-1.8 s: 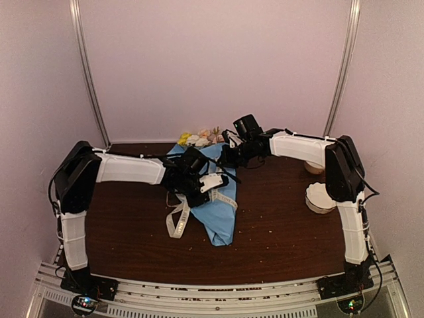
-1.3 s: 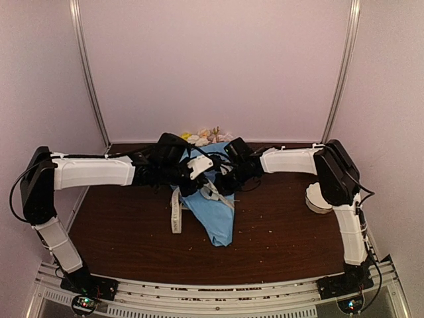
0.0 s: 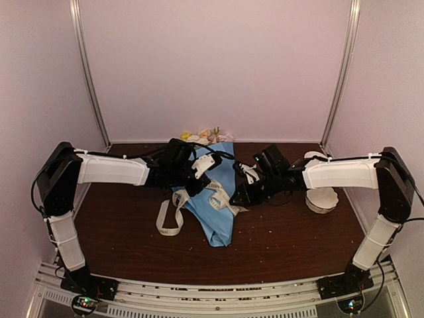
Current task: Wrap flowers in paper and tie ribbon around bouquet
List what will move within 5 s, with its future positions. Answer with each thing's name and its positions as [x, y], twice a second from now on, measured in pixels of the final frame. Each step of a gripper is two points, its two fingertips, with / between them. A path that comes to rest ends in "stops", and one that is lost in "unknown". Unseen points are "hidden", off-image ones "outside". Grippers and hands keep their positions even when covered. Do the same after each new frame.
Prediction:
cream printed ribbon: [195, 206] [193, 205] [193, 205] [192, 204] [193, 205] [194, 206] [195, 206] [194, 206] [193, 205] [194, 204] [201, 185]
robot's left gripper: [209, 182]/[209, 182] [209, 181]/[209, 181] [209, 181]/[209, 181] [206, 181]/[206, 181] [212, 185]/[212, 185] [202, 180]/[202, 181] [202, 181]/[202, 181] [202, 181]/[202, 181] [185, 161]/[200, 177] [155, 219]/[171, 232] [162, 225]/[176, 240]
robot's right gripper: [230, 203]/[235, 202] [217, 207]/[225, 208] [223, 204]/[227, 204] [221, 206]/[221, 206] [241, 207]/[241, 207] [266, 200]/[277, 197] [228, 218]/[233, 214] [230, 221]/[231, 220] [227, 215]/[227, 215] [212, 188]/[212, 188] [213, 131]/[213, 131]

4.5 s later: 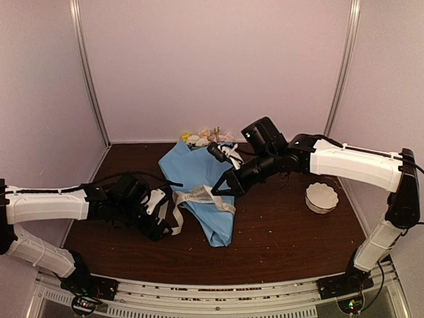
bouquet in blue paper: [206, 181] [206, 181] [206, 181] [206, 181] [207, 179] [213, 172] [209, 173] [206, 174] [206, 175] stops
cream printed ribbon: [194, 204] [201, 185] [206, 176] [206, 177] [203, 177] [228, 183] [222, 191] [218, 197] [218, 200] [218, 201] [222, 196]
robot's left gripper: [156, 219]/[171, 232] [161, 225]/[176, 240] [167, 224]/[167, 224] [169, 201]/[170, 202] [164, 166]/[164, 166] [102, 189]/[103, 189] [85, 203]/[85, 203] [82, 213]/[82, 212] [81, 215]/[81, 215] [92, 188]/[93, 188] [152, 123]/[152, 123]
robot's right gripper: [213, 192]/[213, 192] [212, 134]/[212, 134] [226, 104]/[226, 104] [213, 110]/[213, 110] [214, 110]/[214, 110] [326, 157]/[326, 157] [339, 170]/[339, 170] [345, 177]/[345, 177] [345, 179]/[345, 179] [324, 157]/[324, 157] [271, 155]/[271, 155]

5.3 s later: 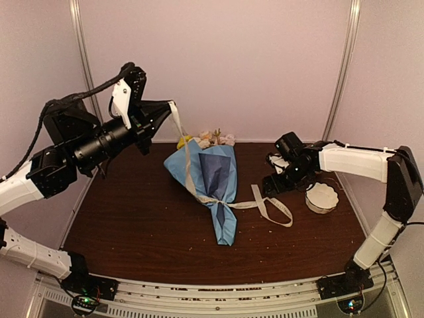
cream printed ribbon: [224, 193] [223, 186] [222, 185] [225, 196] [228, 208] [229, 211] [229, 211] [229, 211] [228, 211] [228, 212] [224, 204]
robot's left gripper: [173, 104]/[173, 104] [189, 91]/[190, 91] [189, 91]/[189, 91] [200, 192]/[202, 226] [188, 213]/[191, 231] [198, 146]/[204, 173] [208, 162]/[208, 175] [209, 165]/[209, 166] [203, 168]/[203, 168] [203, 171]/[203, 171] [214, 184]/[214, 184]
robot's right gripper: [263, 193]/[284, 186] [211, 192]/[221, 176] [203, 181]/[203, 180] [211, 164]/[211, 164] [211, 166]/[211, 166] [210, 169]/[210, 169] [211, 170]/[211, 170] [211, 170]/[211, 170] [238, 181]/[245, 177] [262, 213]/[273, 208] [254, 169]/[254, 169]

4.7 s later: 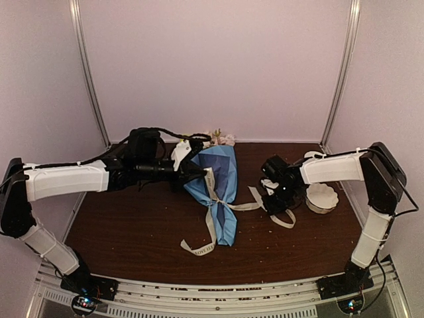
cream printed ribbon: [229, 212] [219, 197] [207, 213] [205, 216] [205, 216] [205, 216] [204, 215] [204, 214] [206, 212] [219, 211] [229, 214]
robot's left gripper: [206, 173]/[206, 173] [214, 196]/[214, 196] [211, 199]/[212, 199] [206, 187]/[206, 187] [206, 186]/[206, 187] [206, 187]/[206, 187] [176, 174]/[191, 186] [160, 211]/[170, 216] [187, 209]/[187, 210] [274, 203]/[274, 203] [289, 217]/[286, 229]
robot's right gripper: [270, 212]/[270, 212] [205, 131]/[205, 131] [162, 159]/[181, 153] [219, 162]/[227, 157] [211, 184]/[214, 178] [209, 184]/[209, 184] [210, 183]/[210, 183] [211, 183]/[211, 183] [212, 174]/[212, 174] [216, 161]/[216, 161] [217, 167]/[217, 167]

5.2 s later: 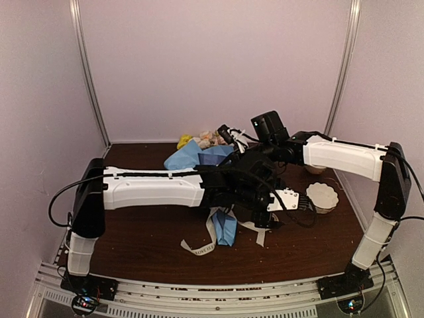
robot's left gripper: [289, 197]/[285, 225] [256, 190]/[256, 220] [200, 172]/[207, 185] [212, 175]/[215, 180] [210, 189]/[210, 190] [207, 191]/[207, 192] [203, 197]/[203, 197] [195, 207]/[196, 208] [178, 201]/[191, 214] [211, 181]/[218, 206] [219, 188]/[221, 204]
robot's right gripper: [218, 169]/[218, 169] [218, 170]/[218, 170] [214, 169]/[214, 169] [212, 172]/[212, 172] [221, 181]/[227, 178] [224, 200]/[228, 197] [226, 204]/[228, 202] [227, 203]/[227, 203] [227, 199]/[227, 199] stops

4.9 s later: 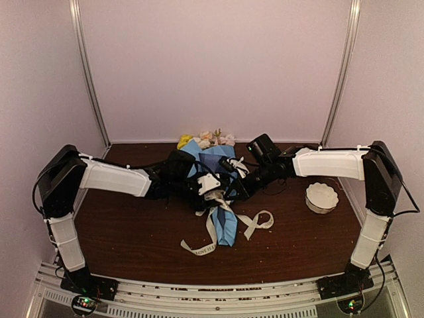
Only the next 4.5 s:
robot's left gripper: [218, 187]/[220, 205] [222, 195]/[222, 195] [218, 193]/[218, 194] [218, 192]/[218, 192] [217, 192]/[218, 192] [217, 192]/[217, 192] [211, 181]/[218, 194] [190, 201]/[199, 217] [197, 205]/[202, 213] [199, 210]/[200, 210]
robot's right gripper: [225, 198]/[225, 198] [225, 198]/[225, 198] [235, 184]/[239, 183] [222, 195]/[225, 194] [221, 197]/[223, 195] [217, 198]/[221, 196] [221, 196]/[221, 196] [222, 195]/[222, 195] [223, 197]/[224, 196] [226, 194]/[227, 194]

